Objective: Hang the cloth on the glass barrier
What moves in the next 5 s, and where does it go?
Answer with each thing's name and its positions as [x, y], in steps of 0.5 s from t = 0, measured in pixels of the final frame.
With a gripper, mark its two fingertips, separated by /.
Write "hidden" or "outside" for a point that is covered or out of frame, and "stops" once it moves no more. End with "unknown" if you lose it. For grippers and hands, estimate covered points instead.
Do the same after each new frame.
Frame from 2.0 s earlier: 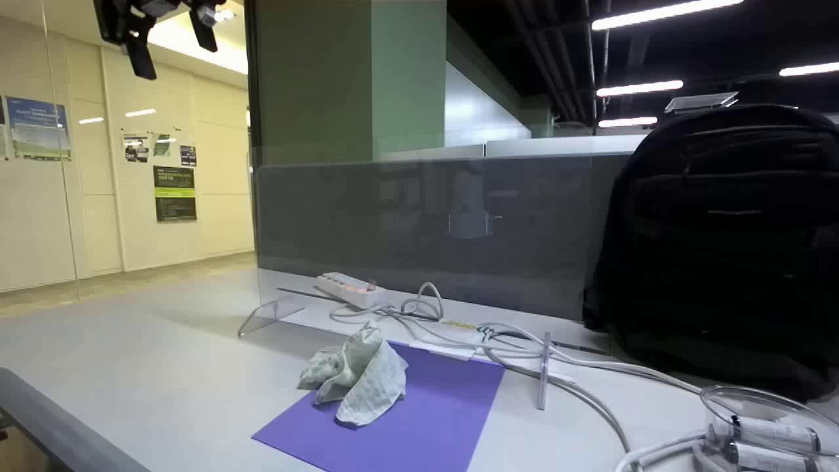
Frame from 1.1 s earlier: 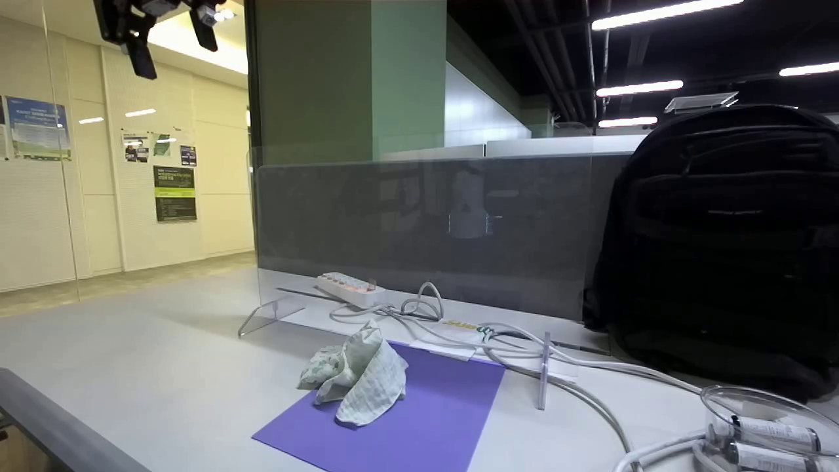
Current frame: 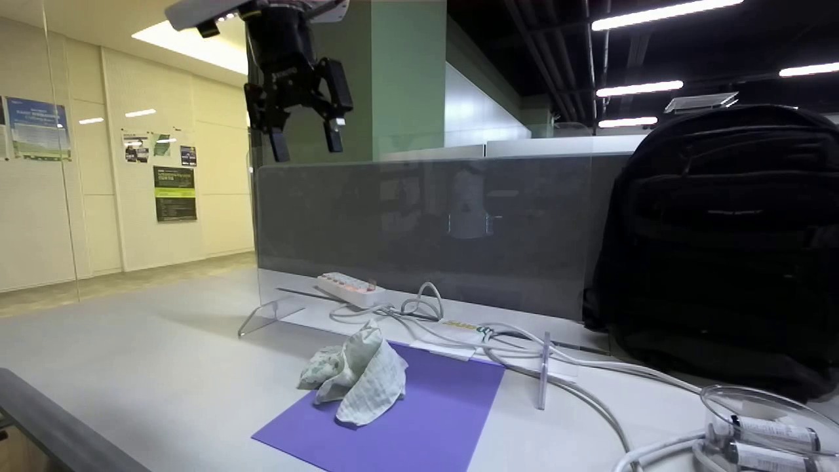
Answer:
pale green patterned cloth: [359, 375] [359, 375] [359, 375] [359, 375] [359, 375] [359, 375] [359, 375] [359, 371] [357, 340] [352, 292] [341, 268]
gripper: [335, 151]/[286, 161] [353, 210]/[304, 212] [360, 213]/[313, 216] [385, 263]/[338, 261] [392, 298]/[346, 294] [391, 329]/[344, 324] [386, 344]/[357, 341] [367, 337]/[364, 337] [357, 297]/[356, 297] [338, 205]/[336, 205] [330, 182]/[328, 182]

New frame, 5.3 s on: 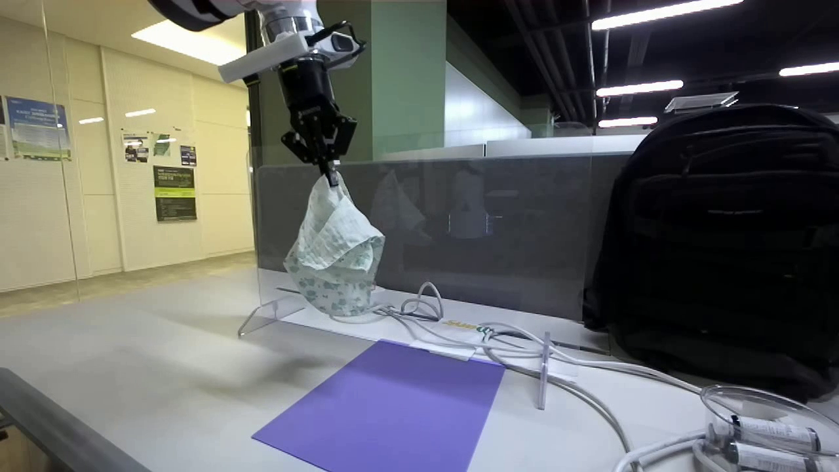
pale green patterned cloth: [334, 252] [338, 202] [346, 153] [358, 147] [363, 227] [367, 306] [370, 354] stops
gripper: [333, 186]/[332, 186] [336, 149]/[335, 149] [346, 79]/[345, 80] [381, 53]/[380, 53] [379, 114]/[372, 116] [330, 170]/[327, 170] [326, 194]/[323, 194] [359, 220]/[335, 223] [382, 223]/[341, 226] [381, 228]/[340, 231] [375, 267]/[331, 267]

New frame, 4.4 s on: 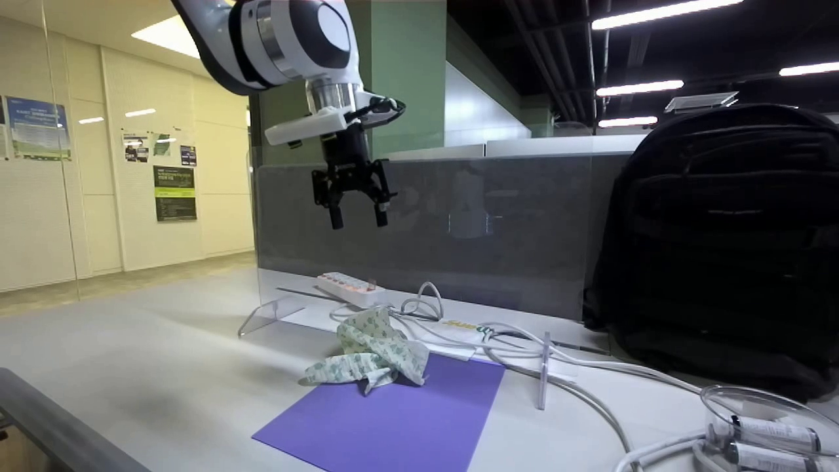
pale green patterned cloth: [370, 354] [370, 354] [370, 354] [370, 354] [370, 354] [370, 354] [370, 354] [369, 353] [367, 352] [353, 331] [333, 290]
gripper: [382, 226]/[340, 229] [375, 257]/[332, 259] [397, 296]/[352, 294] [397, 317]/[354, 313] [385, 304]/[346, 300] [390, 312]/[369, 311] [405, 312]/[365, 309] [388, 327]/[361, 324] [366, 323]/[363, 323] [352, 283]/[351, 283] [326, 184]/[325, 184]

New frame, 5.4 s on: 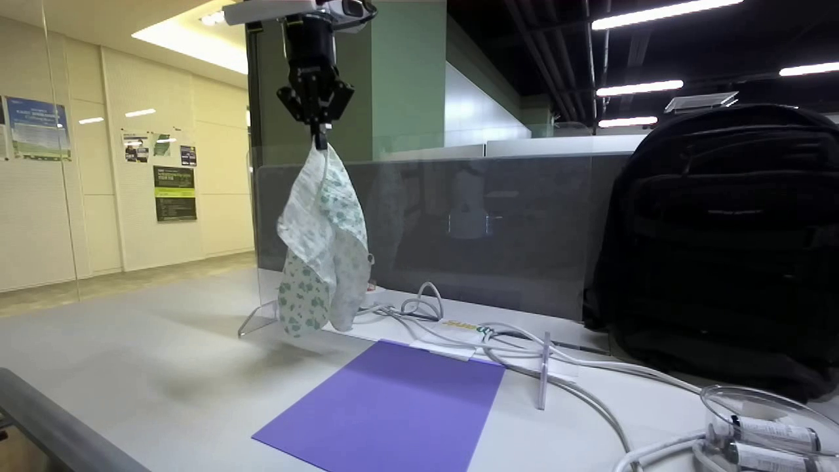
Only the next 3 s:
pale green patterned cloth: [323, 245] [331, 255] [337, 191] [352, 162] [364, 173] [373, 178] [375, 181]
gripper: [322, 150]/[320, 150] [327, 151]/[325, 151] [349, 95]/[348, 96] [385, 75]/[384, 75] [408, 103]/[407, 103] [419, 117]/[418, 117] [422, 116]/[406, 122]

